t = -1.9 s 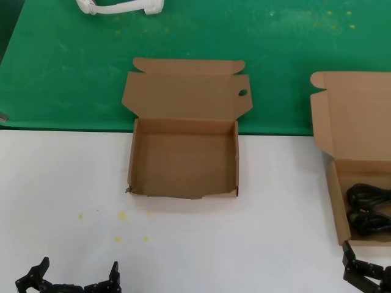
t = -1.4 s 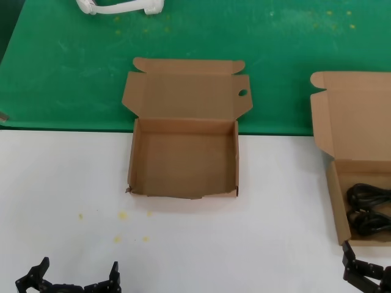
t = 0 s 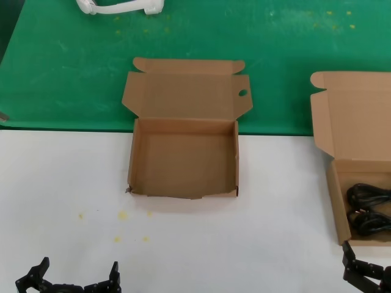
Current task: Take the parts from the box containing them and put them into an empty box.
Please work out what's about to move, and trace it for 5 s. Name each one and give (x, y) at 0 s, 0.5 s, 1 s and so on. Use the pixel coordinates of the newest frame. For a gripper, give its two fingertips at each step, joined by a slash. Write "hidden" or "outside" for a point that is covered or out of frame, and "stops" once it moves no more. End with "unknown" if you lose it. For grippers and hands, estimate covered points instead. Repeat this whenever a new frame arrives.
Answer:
right gripper: (346, 242)/(390, 232) (346, 240)/(390, 230) (345, 234)/(390, 221) outside outside outside outside outside outside outside outside

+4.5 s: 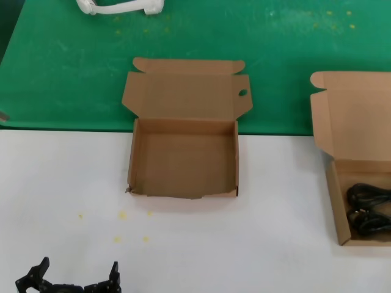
black coiled power cable: (374, 196) (374, 196) (374, 196) (374, 195) (374, 194) (376, 191) (377, 185) (377, 175) (378, 167) (378, 166) (375, 170)
black coiled power cable: (374, 223) (374, 223) (374, 222) (374, 221) (374, 219) (377, 213) (378, 206) (376, 201) (376, 198) (375, 194) (372, 198)
large open cardboard box: (359, 155) (359, 155) (359, 155) (359, 155) (359, 155) (360, 152) (361, 147) (360, 143) (359, 140) (357, 138) (355, 140)
right gripper: outside outside outside outside (374, 205)/(386, 154) (376, 200)/(388, 149) (375, 194)/(387, 144) (375, 191)/(386, 140) (379, 181)/(385, 150) (379, 172)/(382, 161) (376, 175)/(378, 167)

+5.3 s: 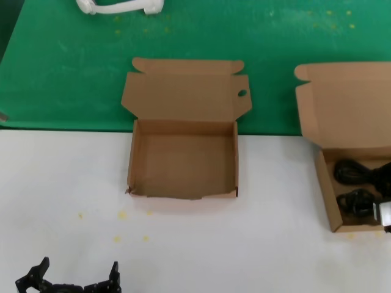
black coiled power cable: (371, 174) (375, 170) (373, 144) (316, 119) (220, 117) (198, 131) (177, 144) stops
right gripper: (371, 179)/(374, 172) (378, 175)/(380, 167) (376, 149)/(377, 141) (313, 125)/(316, 116) (215, 122)/(219, 113) (199, 136)/(200, 117) (183, 150)/(181, 121) (253, 141)/(252, 98) (313, 147)/(327, 91) (317, 165)/(348, 110) (308, 184)/(358, 135)

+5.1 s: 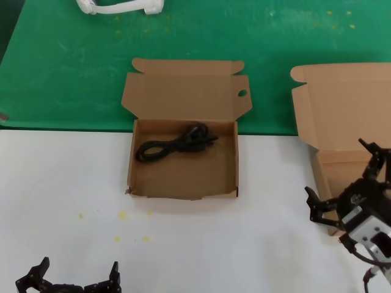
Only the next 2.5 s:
right gripper: (307, 188)/(360, 140) (315, 205)/(380, 170) (332, 225)/(390, 205) (343, 237)/(390, 226) stops

